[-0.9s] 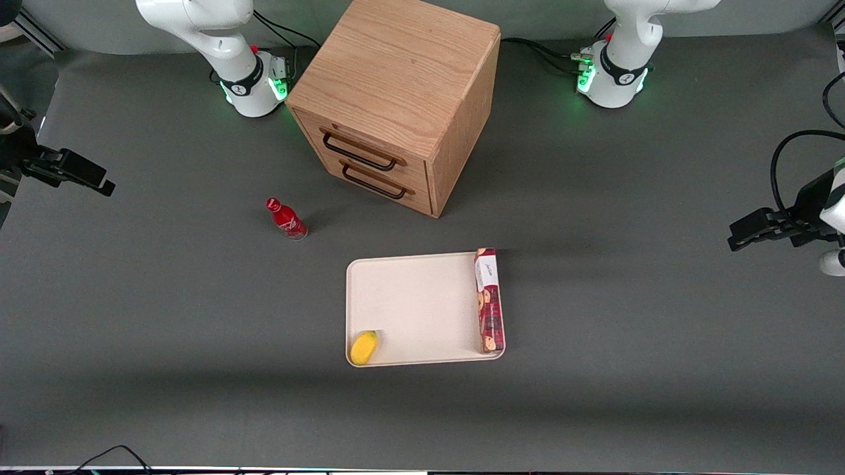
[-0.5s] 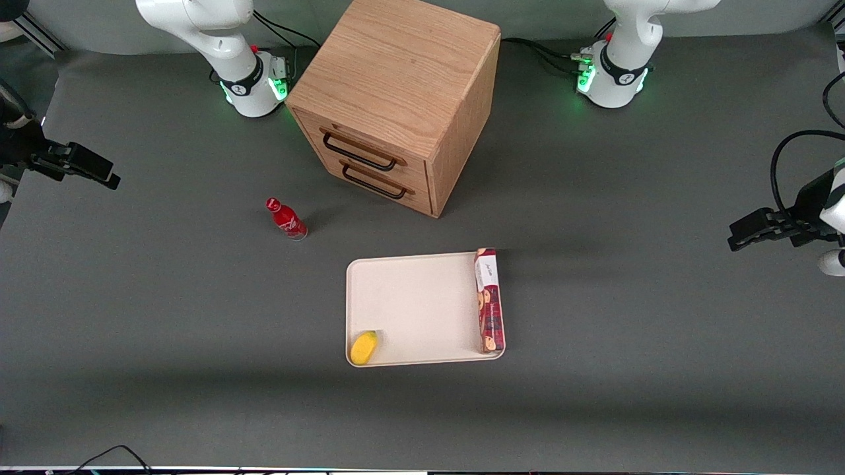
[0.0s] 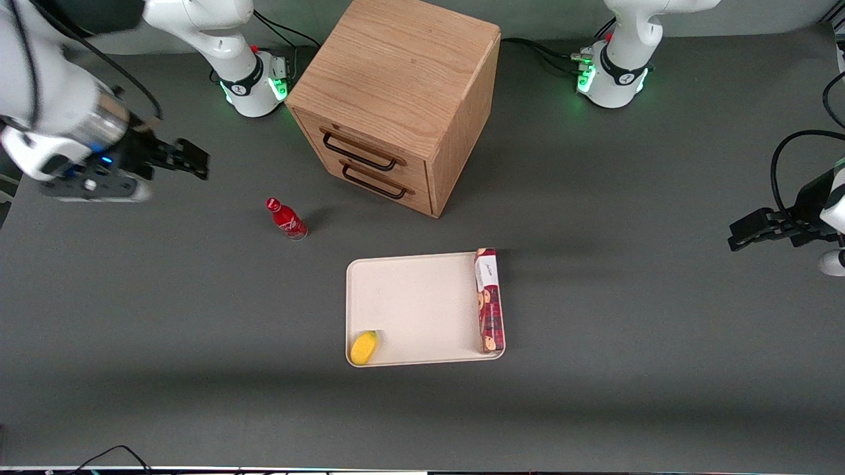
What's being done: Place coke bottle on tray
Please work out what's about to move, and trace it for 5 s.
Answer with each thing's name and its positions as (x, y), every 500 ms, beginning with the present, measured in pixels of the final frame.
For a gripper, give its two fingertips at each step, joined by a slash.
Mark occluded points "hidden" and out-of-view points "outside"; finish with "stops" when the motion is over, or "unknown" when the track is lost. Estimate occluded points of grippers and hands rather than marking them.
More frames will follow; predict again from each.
red coke bottle: (288, 219) (288, 219) (288, 219) (287, 219) (272, 223) (250, 224) (299, 236) (360, 273) (366, 282) stops
gripper: (154, 175)/(204, 175) (237, 220)/(275, 223) (262, 213)/(296, 218) (269, 208)/(285, 211) (268, 208)/(280, 210) (224, 204)/(239, 206) (282, 217)/(297, 220) (346, 263)/(358, 269) (348, 270)/(371, 282) (263, 215)/(312, 225) (110, 179)/(164, 183)

